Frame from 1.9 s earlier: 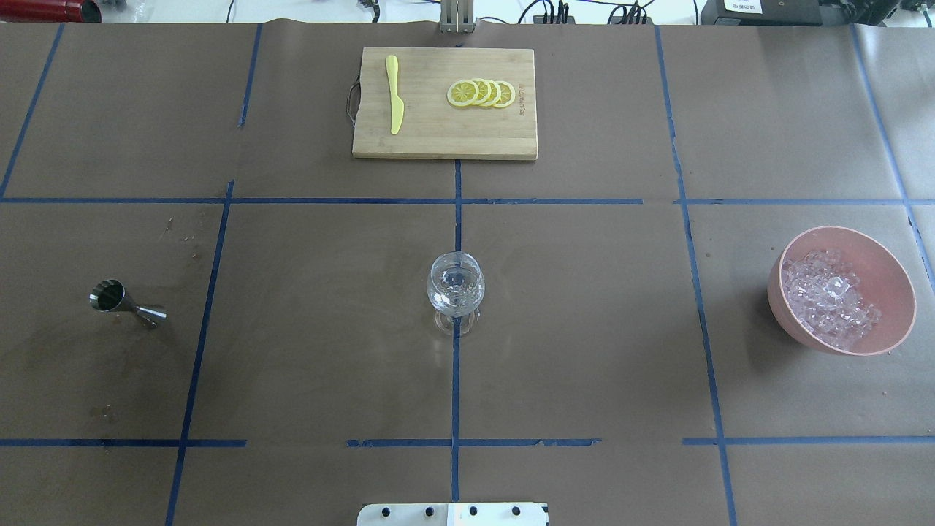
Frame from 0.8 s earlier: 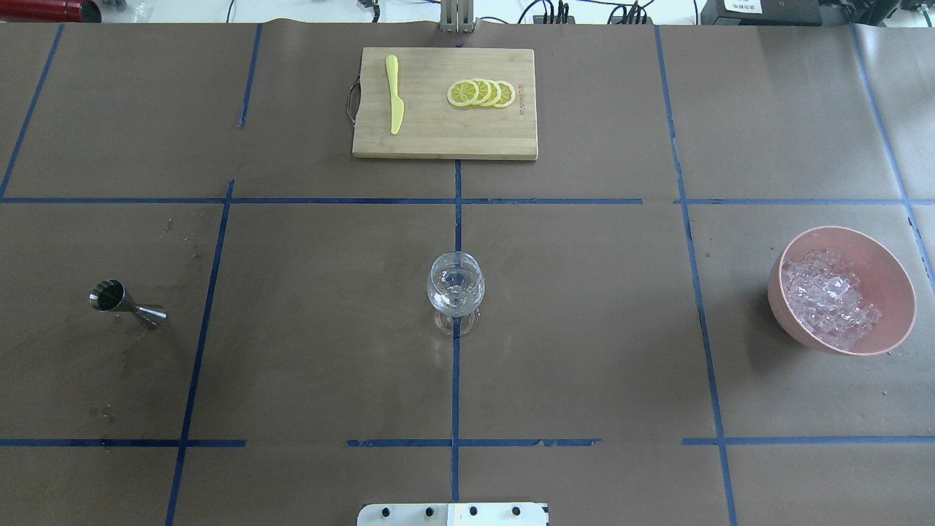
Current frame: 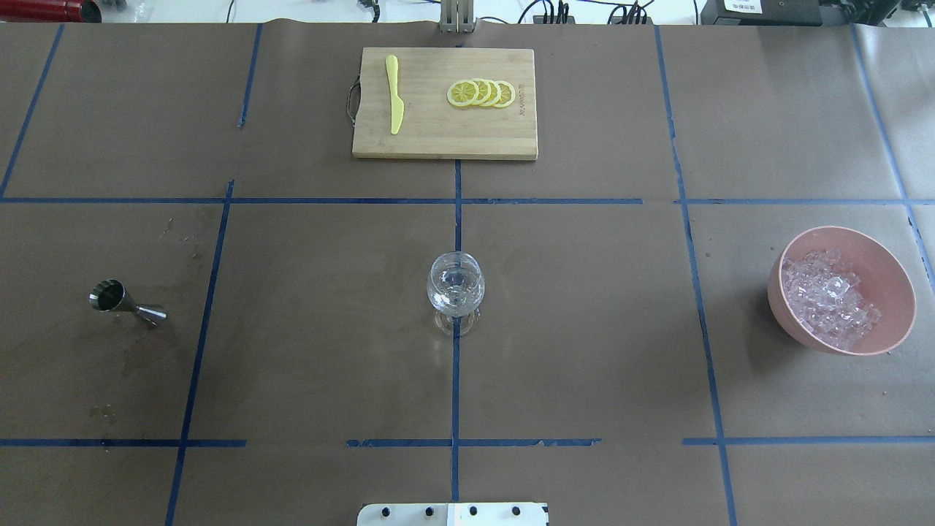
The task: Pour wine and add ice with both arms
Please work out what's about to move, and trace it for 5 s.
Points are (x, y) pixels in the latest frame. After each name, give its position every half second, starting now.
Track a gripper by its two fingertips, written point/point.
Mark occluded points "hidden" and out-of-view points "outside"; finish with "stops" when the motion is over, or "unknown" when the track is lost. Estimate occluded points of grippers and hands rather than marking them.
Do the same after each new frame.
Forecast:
robot's left gripper: outside outside (2, 184)/(46, 206) (43, 245)/(83, 273) (45, 264)/(81, 298) (62, 276)/(98, 311) (74, 288)/(112, 319) (80, 290)/(122, 317) (87, 300)/(133, 324) (95, 304)/(145, 324) (93, 297)/(145, 314)

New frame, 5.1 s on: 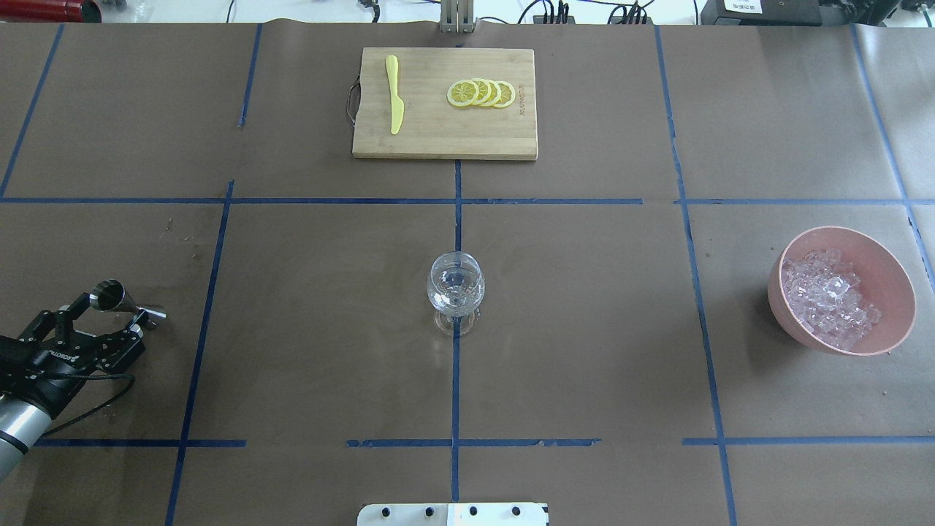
steel jigger: (126, 304) (126, 304) (126, 304) (126, 304) (126, 304) (125, 302) (141, 302) (194, 305) (280, 300) (343, 285) (376, 268)
robot's left gripper: (92, 297)/(145, 313) (102, 297)/(154, 310) (113, 296)/(155, 307) (122, 294)/(154, 303) (126, 294)/(151, 300) (134, 295)/(146, 298) (143, 293)/(155, 296) (209, 298)/(220, 303) (293, 301)/(303, 308) (360, 279)/(370, 287) (385, 264)/(396, 272)

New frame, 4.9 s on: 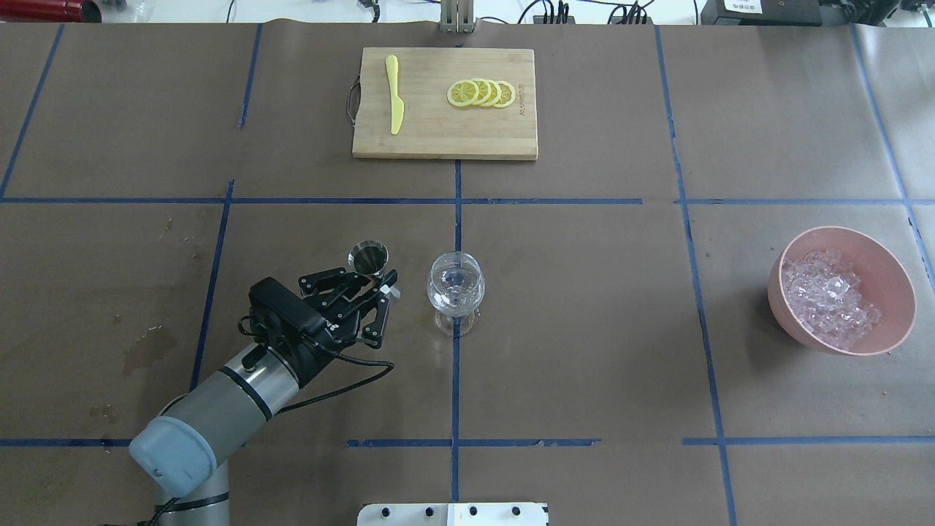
steel jigger: (374, 270) (389, 254) (402, 244) (413, 241) (419, 245) (419, 248) (413, 247) (405, 245) (405, 239) (405, 234) (368, 237)
robot's left gripper: (383, 267)/(394, 275) (390, 248)/(401, 257) (397, 236)/(407, 246) (402, 235)/(411, 247) (404, 237)/(411, 250) (404, 237)/(408, 250) (404, 233)/(405, 247) (404, 234)/(402, 248) (406, 231)/(403, 244) (404, 220)/(402, 234) (367, 227)/(373, 240)

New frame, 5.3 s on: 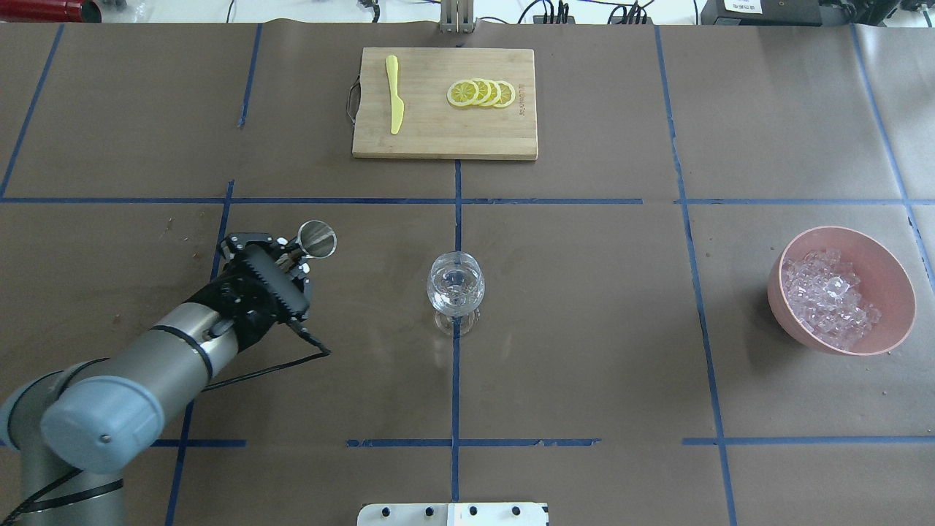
steel jigger: (310, 247) (183, 273) (118, 286) (105, 284) (112, 282) (120, 282) (131, 286) (136, 289) (138, 290) (137, 301) (140, 300)
robot's left gripper: (297, 242)/(306, 254) (165, 272)/(177, 281) (127, 285)/(139, 292) (116, 281)/(128, 286) (126, 279)/(137, 283) (135, 279)/(146, 283) (145, 281)/(156, 284) (149, 285)/(160, 288) (150, 286)/(161, 290) (147, 288)/(167, 294) (135, 292)/(174, 306)

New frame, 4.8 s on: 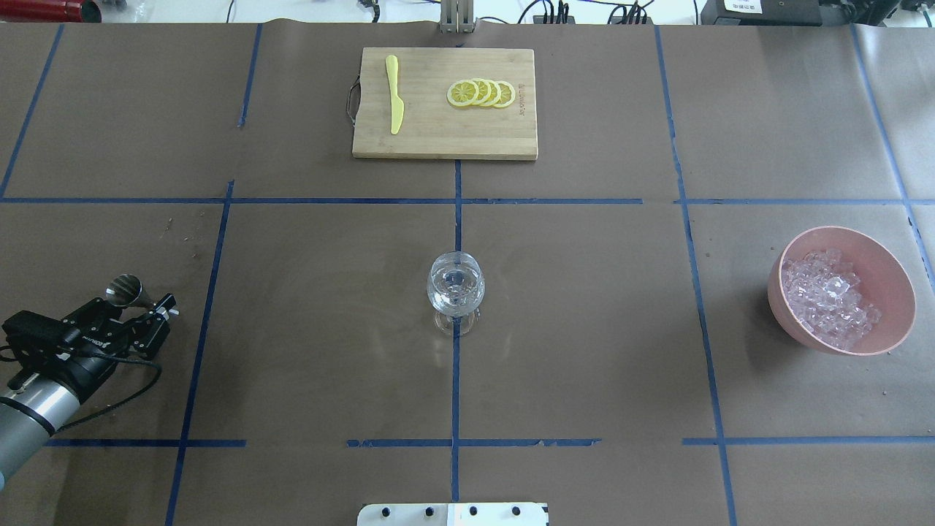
robot's left gripper: (142, 289)/(172, 298) (114, 306)/(160, 326) (84, 335)/(127, 361) outside/(46, 358) outside outside outside outside stops
robot's right gripper: outside outside outside (848, 204)/(896, 199) (790, 241)/(837, 256) (824, 276)/(871, 297) (806, 281)/(845, 302) (805, 281)/(838, 299) (815, 287)/(837, 299) (811, 283)/(847, 303) (813, 278)/(850, 297)

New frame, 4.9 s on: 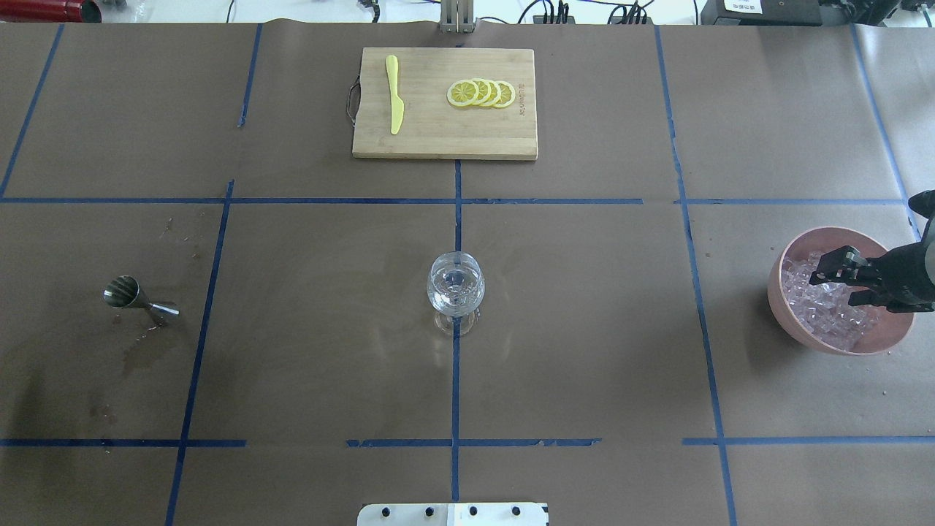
clear ice cube: (836, 288) (836, 288) (835, 286) (837, 272) (797, 234) (683, 213) (486, 270) (453, 274) (454, 282) stops
robot's right gripper: (812, 279)/(849, 298) (817, 274)/(851, 292) (823, 276)/(844, 288) (826, 268)/(843, 277) (824, 229)/(840, 240) (673, 199)/(692, 212) (478, 259)/(500, 271) (439, 261)/(461, 273) (436, 258)/(469, 276) (466, 226)/(515, 255) (651, 189)/(702, 208)

